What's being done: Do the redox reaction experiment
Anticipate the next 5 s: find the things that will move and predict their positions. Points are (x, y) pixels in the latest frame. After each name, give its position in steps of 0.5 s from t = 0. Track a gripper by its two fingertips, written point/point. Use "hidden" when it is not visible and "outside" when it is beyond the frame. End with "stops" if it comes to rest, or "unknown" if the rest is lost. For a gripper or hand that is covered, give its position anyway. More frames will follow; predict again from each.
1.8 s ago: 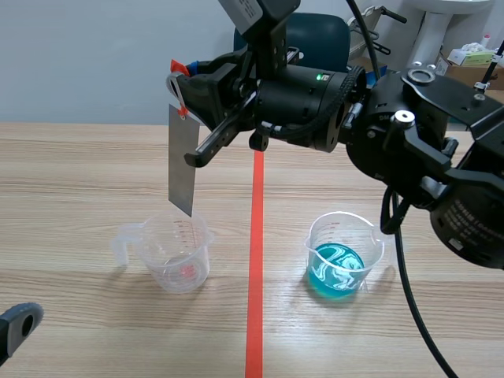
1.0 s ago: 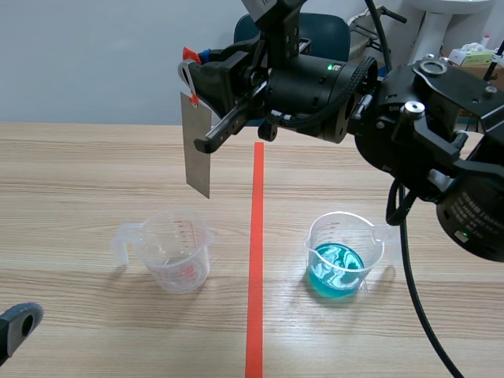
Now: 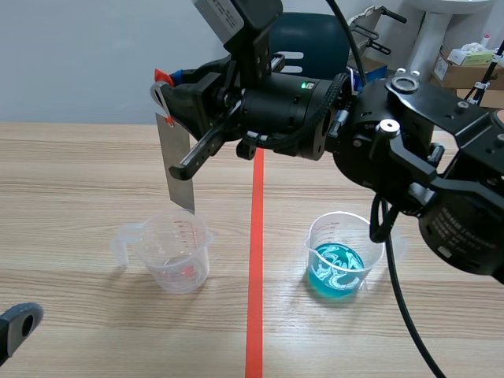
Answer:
grey metal strip with red tab: (175, 152) (176, 146) (178, 139) (172, 97) (182, 77) (179, 87) (166, 119) (165, 128) (160, 132) (165, 158) (169, 173)
robot's right gripper: (165, 88)/(166, 87) (166, 91)/(167, 90) (170, 78)/(171, 77) (163, 4)/(164, 3) outside outside (168, 15)/(169, 14) (163, 33)/(165, 32) (161, 42)/(163, 41) (163, 76)/(164, 75) (173, 97)/(174, 96)

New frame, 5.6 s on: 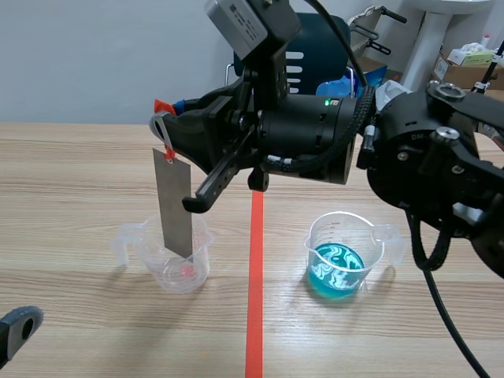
grey metal strip with red tab: (173, 191) (182, 209) (182, 220) (177, 227) (172, 232) (177, 227) (179, 223) stops
robot's right gripper: (168, 122)/(169, 121) (180, 141)/(181, 140) (177, 165)/(178, 164) (164, 172)/(165, 171) (159, 177)/(160, 176) (146, 195)/(171, 173) (123, 215)/(172, 167) (117, 213)/(168, 166) stops

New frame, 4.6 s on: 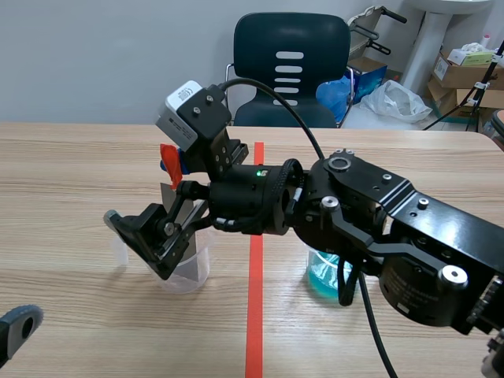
robot's left gripper: outside/(29, 306) outside/(29, 306) outside/(29, 306) outside/(29, 306) outside/(29, 306) outside/(29, 306) outside/(29, 306) outside/(29, 306) outside/(29, 306) outside/(29, 306) outside/(46, 265)
robot's right gripper: (117, 213)/(168, 166) (117, 213)/(168, 166) (117, 213)/(168, 166) (117, 213)/(168, 166) (117, 213)/(168, 166) (118, 213)/(169, 166) (143, 111)/(202, 63) (282, 37)/outside (381, 76)/(429, 32) (422, 124)/(466, 84) (462, 80)/outside

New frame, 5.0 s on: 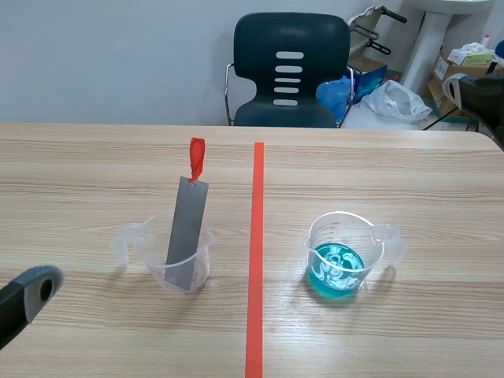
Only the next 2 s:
robot's left gripper: outside/(46, 265) outside/(62, 185) outside/(65, 174) stops
robot's right gripper: (462, 80)/outside (462, 78)/outside (436, 85)/(476, 55) (432, 107)/(472, 75) (435, 116)/(475, 82)

